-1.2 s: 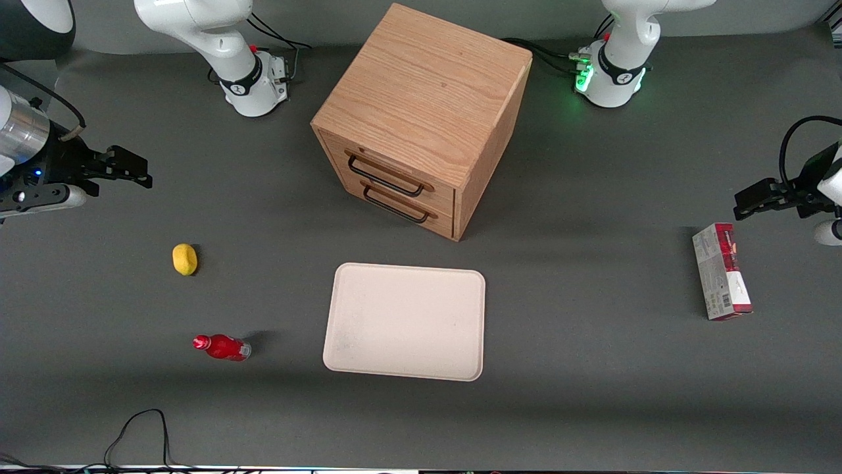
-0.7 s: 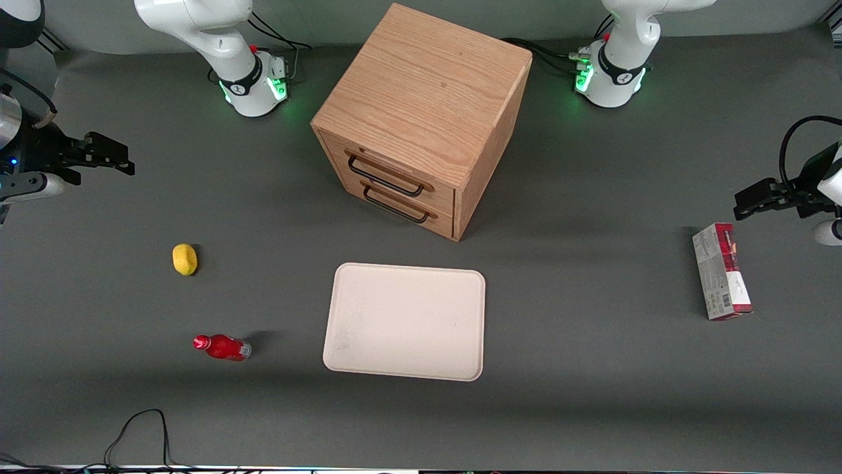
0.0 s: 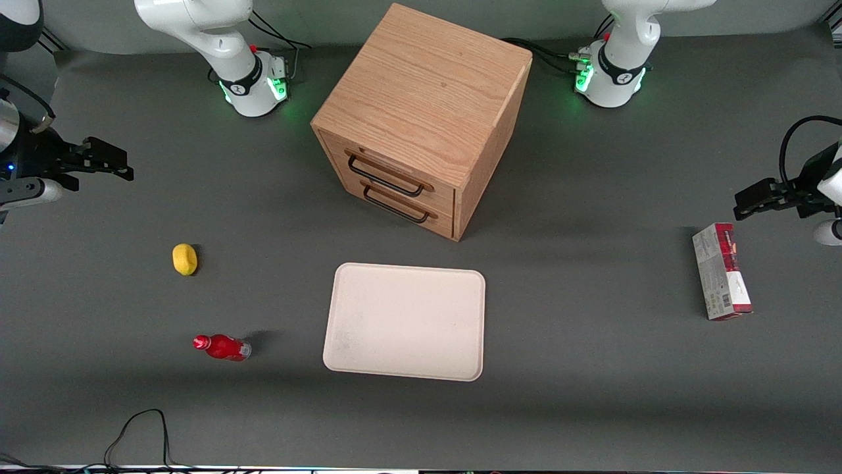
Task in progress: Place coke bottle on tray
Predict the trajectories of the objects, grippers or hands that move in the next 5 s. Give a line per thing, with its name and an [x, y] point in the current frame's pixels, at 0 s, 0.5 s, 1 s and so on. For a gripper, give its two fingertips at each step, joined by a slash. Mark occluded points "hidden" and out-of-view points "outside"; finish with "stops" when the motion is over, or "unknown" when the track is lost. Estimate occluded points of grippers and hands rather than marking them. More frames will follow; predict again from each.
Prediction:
red coke bottle: [224, 348] [224, 348] [224, 348] [224, 348] [224, 348] [224, 347] [224, 347] [225, 346] [199, 290] [163, 214] [205, 240]
gripper: [81, 185]/[130, 176] [88, 244]/[139, 235] [154, 335]/[199, 330] [156, 337]/[201, 333] [182, 341]/[223, 337] [184, 342]/[224, 339] [196, 341]/[220, 339] [202, 341]/[215, 340] [180, 307]/[194, 306] [127, 202]/[143, 200] [132, 167]/[148, 165]

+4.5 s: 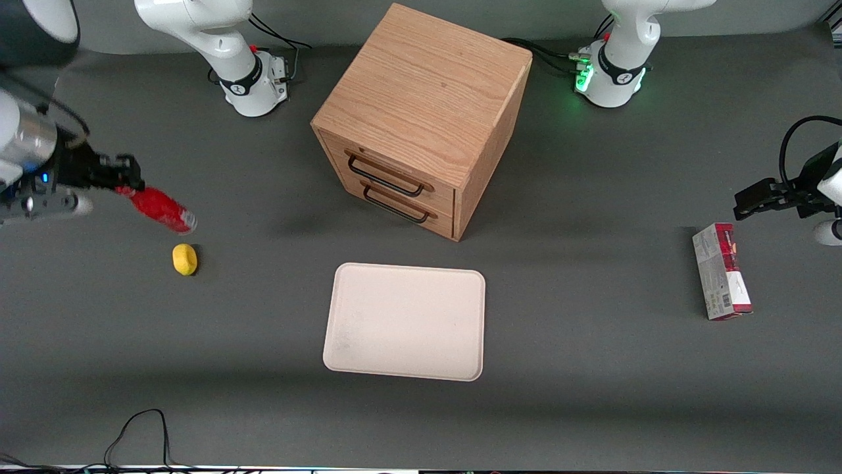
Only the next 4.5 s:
red coke bottle: [159, 207] [210, 243] [261, 279] [302, 309] [318, 324] [334, 338] stops
gripper: [126, 191]/[142, 190] [133, 170]/[149, 168] [188, 241]/[205, 242] [295, 301]/[309, 304] [322, 324]/[335, 327] [325, 327]/[338, 330] [314, 325]/[345, 334] [309, 324]/[347, 336] [260, 308]/[300, 316] [138, 233]/[182, 228]

